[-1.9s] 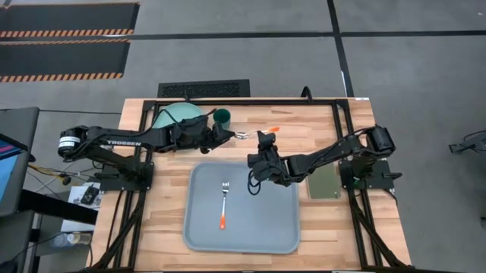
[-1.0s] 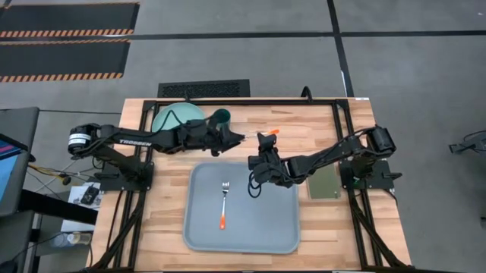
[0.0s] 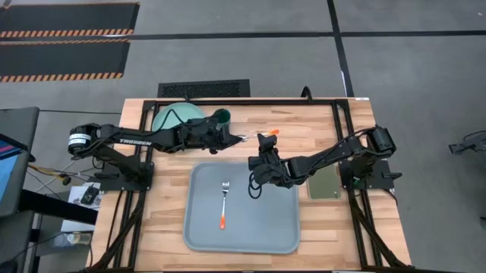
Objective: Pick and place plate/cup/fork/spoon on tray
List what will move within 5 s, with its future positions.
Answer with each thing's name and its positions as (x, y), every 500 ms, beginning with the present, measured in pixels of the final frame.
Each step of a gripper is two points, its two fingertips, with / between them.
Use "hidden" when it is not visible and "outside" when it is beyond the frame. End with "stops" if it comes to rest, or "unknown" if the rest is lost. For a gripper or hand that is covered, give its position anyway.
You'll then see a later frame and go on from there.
orange-handled spoon: (257, 135) (257, 136) (257, 137) (254, 140) (242, 172) (210, 193) (208, 198) (207, 204) stops
robot's left gripper: (241, 139)/(242, 139) (241, 140)/(241, 140) (240, 138)/(241, 138) (237, 135)/(237, 135) (229, 158)/(230, 158) (206, 176)/(206, 176) (204, 185)/(204, 185) (207, 188)/(207, 188) stops
robot's right gripper: (259, 135)/(259, 135) (258, 135)/(258, 135) (256, 142)/(258, 135) (265, 152)/(271, 145) (287, 161)/(293, 153) (289, 165)/(295, 157) stops

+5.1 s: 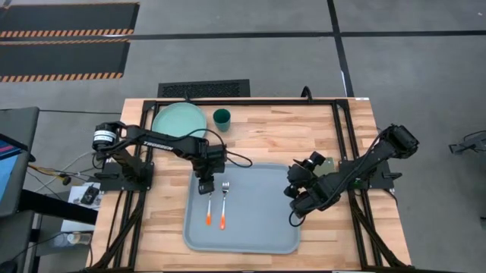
orange-handled spoon: (210, 204) (211, 201) (202, 195) (204, 193) (206, 195) (207, 199) stops
robot's left gripper: (211, 184)/(211, 184) (212, 181)/(212, 181) (212, 177)/(212, 177) (214, 175)/(214, 175) (212, 176)/(212, 176) (212, 179)/(212, 179) (209, 181)/(209, 181) (206, 181)/(207, 182) (206, 179)/(208, 182) (206, 177)/(209, 180) (186, 146)/(192, 149)

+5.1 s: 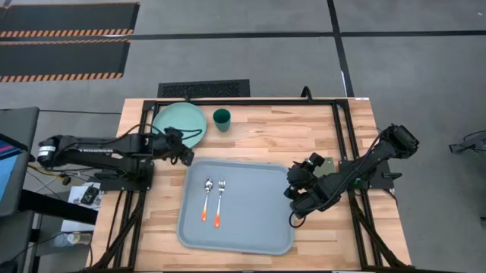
mint green plate: (179, 127) (179, 128) (179, 129) (175, 130) (168, 133) (161, 135) (163, 129) (170, 102) (202, 102) (228, 118) (238, 157)
robot's left gripper: (186, 146)/(192, 149) (181, 144)/(189, 152) (180, 151)/(185, 158) (181, 155)/(182, 155) (181, 152)/(181, 152) (176, 152)/(176, 152) (178, 146)/(178, 146) (185, 126)/(185, 126) (202, 121)/(202, 121) (221, 151)/(221, 151) (218, 186)/(218, 186)

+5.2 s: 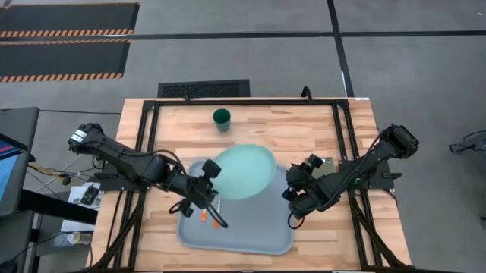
mint green plate: (242, 172) (242, 182) (247, 186) (254, 191) (258, 200) (260, 208) (262, 213) (261, 216) stops
robot's left gripper: (217, 193)/(217, 193) (214, 198)/(214, 198) (222, 201)/(222, 201) (229, 204)/(229, 204) (232, 207)/(232, 207) (234, 217)/(234, 217) (234, 219)/(234, 219) (231, 222)/(231, 222) (231, 223)/(231, 223) (234, 222)/(229, 224) (233, 219)/(229, 222)
robot's right gripper: (286, 170)/(291, 163) (287, 171)/(292, 164) (296, 154)/(302, 146) (327, 132)/(331, 127) (325, 136)/(328, 131) stops

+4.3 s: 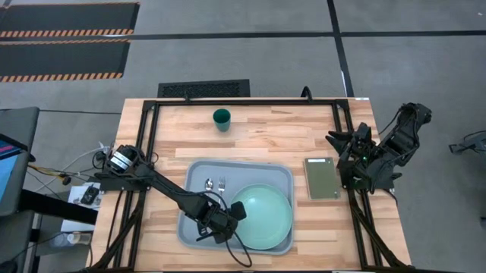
robot's left gripper: (233, 222)/(229, 224) (234, 221)/(229, 223) (228, 213)/(225, 218) (229, 181)/(227, 186) (218, 144)/(218, 150) (209, 106)/(213, 112) (206, 98)/(214, 106) (211, 102)/(219, 109) (210, 107)/(218, 114) (211, 111)/(215, 114) (216, 113)/(216, 113)

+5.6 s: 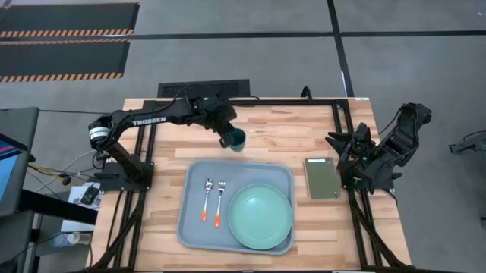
dark green cup: (237, 140) (251, 155) (266, 161) (267, 165) (267, 167) (270, 173) stops
robot's left gripper: (234, 129)/(234, 129) (250, 141)/(250, 141) (265, 149)/(265, 149) (267, 155)/(267, 155) (266, 156)/(266, 156) (269, 162)/(269, 162) (270, 164)/(270, 164) (271, 160)/(272, 165) (274, 155)/(275, 165) (283, 141)/(283, 154) (241, 113)/(242, 128)
robot's right gripper: (325, 138)/(328, 133) (325, 138)/(328, 133) (324, 139)/(327, 134) (324, 139)/(327, 134) (324, 139)/(327, 134) (324, 139)/(327, 134) (323, 140)/(327, 135) (323, 140)/(327, 135) (323, 140)/(327, 135) (321, 148)/(324, 143) (332, 135)/(333, 131)

